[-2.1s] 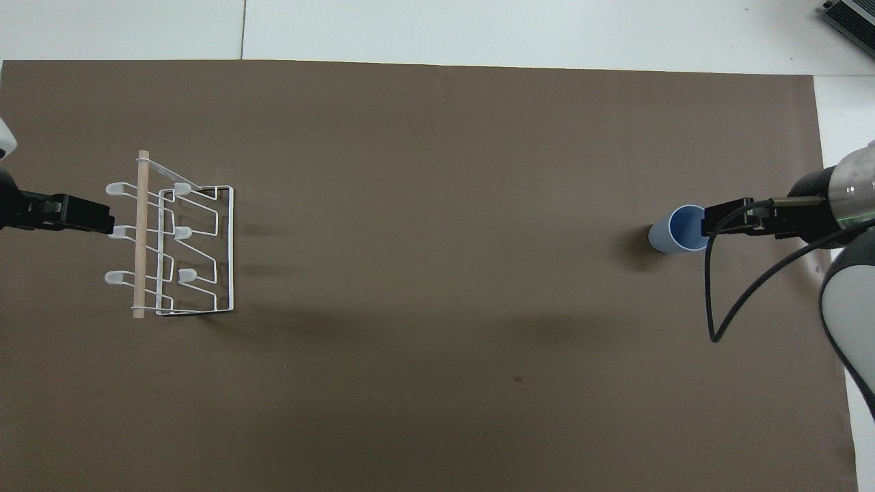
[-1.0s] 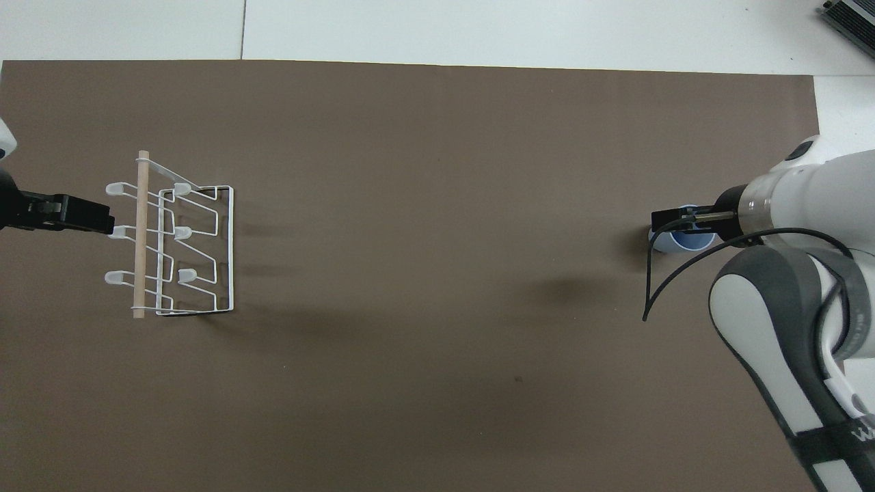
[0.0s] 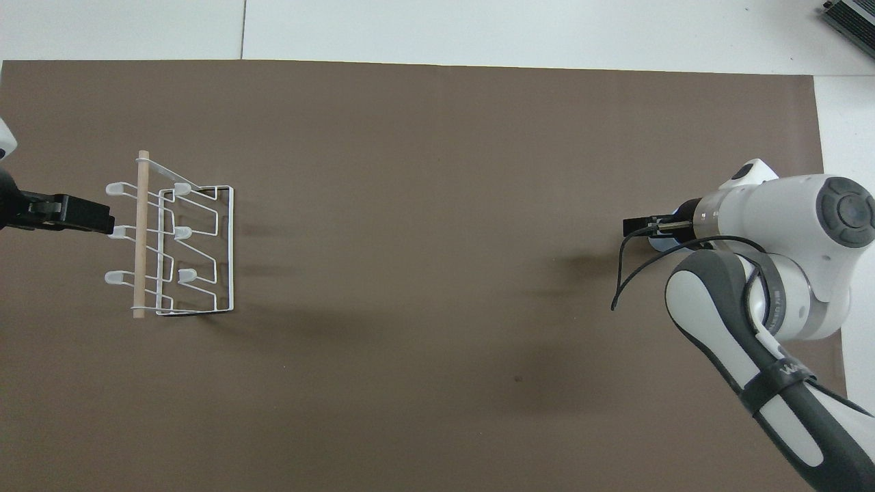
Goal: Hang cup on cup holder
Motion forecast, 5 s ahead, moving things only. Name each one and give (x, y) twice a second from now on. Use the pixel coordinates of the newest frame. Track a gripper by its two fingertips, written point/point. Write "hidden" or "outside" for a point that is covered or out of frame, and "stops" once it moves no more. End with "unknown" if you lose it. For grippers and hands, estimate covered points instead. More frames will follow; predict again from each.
light blue cup: (680, 230) (677, 228) (668, 224) (647, 205) (600, 182) (529, 187) (436, 200) (273, 216) (251, 225) (250, 228) (246, 235)
robot's left gripper: (106, 224)/(32, 221) (106, 224)/(32, 221) (106, 224)/(32, 221) (106, 224)/(32, 221) (106, 224)/(32, 221) (106, 243)/(32, 241) (137, 235)/(82, 279) (158, 181)/(149, 259) (157, 168)/(160, 251) (203, 177)/(201, 261) (231, 191)/(226, 274)
robot's right gripper: (673, 228)/(627, 230) (657, 229)/(641, 230) (655, 227)/(652, 227) (629, 210)/(626, 211) (579, 183)/(575, 184) (467, 201)/(464, 202) (342, 199)/(338, 199) (271, 207)/(267, 205) (251, 216)/(248, 215) (251, 217)/(247, 215) (244, 229)/(240, 227)

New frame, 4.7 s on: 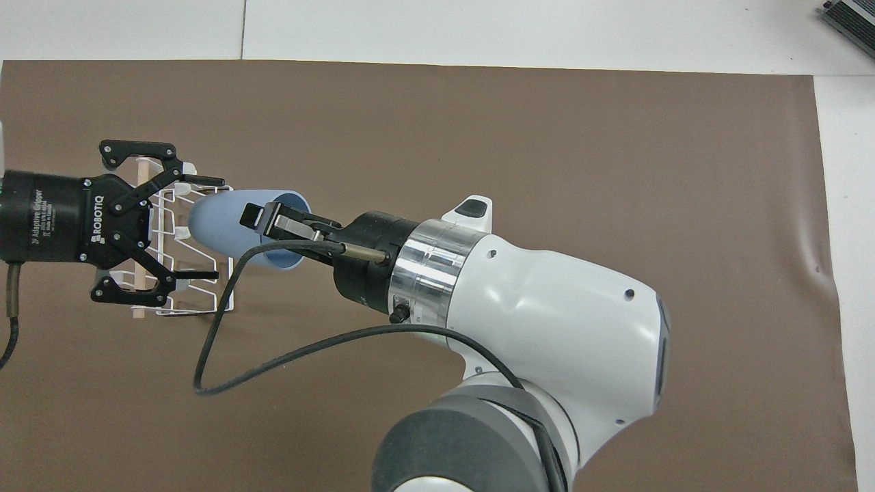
light blue cup: (250, 228) (243, 238) (242, 239) (246, 236) (246, 236) (246, 236) (210, 230) (176, 213) (173, 174) (172, 172) hidden
robot's left gripper: (218, 184)/(214, 267) (230, 191)/(226, 273) (224, 188)/(220, 270) (228, 199)/(226, 258) (228, 199)/(226, 258) (216, 207)/(211, 263) (193, 195)/(178, 246) (149, 174)/(121, 217) (151, 133)/(122, 172) (148, 130)/(117, 167) (159, 148)/(127, 183)
robot's right gripper: (252, 218)/(248, 216) (242, 231)/(239, 229) (243, 230)/(239, 229) (246, 227)/(242, 226) (247, 228)/(241, 226) (272, 238)/(229, 211) (321, 233)/(263, 217) (429, 226)/(377, 248) (554, 227)/(502, 244) (649, 240)/(590, 254) (712, 269)/(650, 276)

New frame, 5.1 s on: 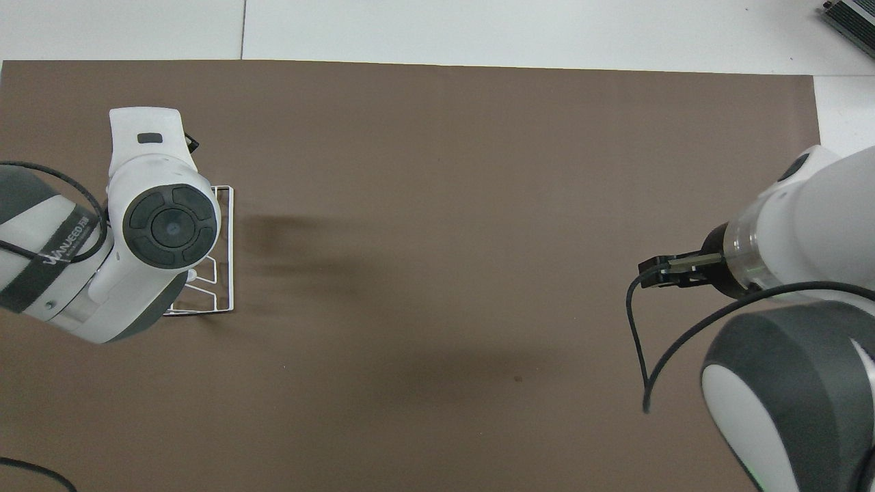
robot's left gripper: (161, 151)/(129, 184) (171, 160)/(138, 192) (184, 149)/(140, 191) (214, 147)/(161, 180) (212, 174)/(146, 188) (172, 199)/(96, 207) (112, 206)/(30, 210) (108, 209)/(27, 214) (85, 237)/(6, 235) (89, 228)/(11, 232) (94, 225)/(17, 230)
robot's right gripper: (714, 275)/(653, 279) (705, 293)/(644, 296) (707, 292)/(642, 296) stops

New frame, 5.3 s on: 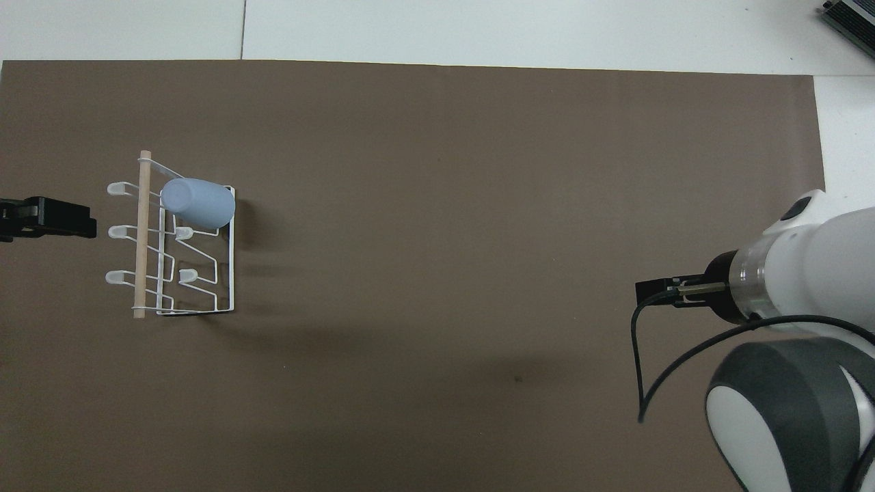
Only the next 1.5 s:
robot's left gripper: (89, 227)/(10, 231) (64, 229)/outside (90, 237)/(13, 234) (85, 242)/(7, 238)

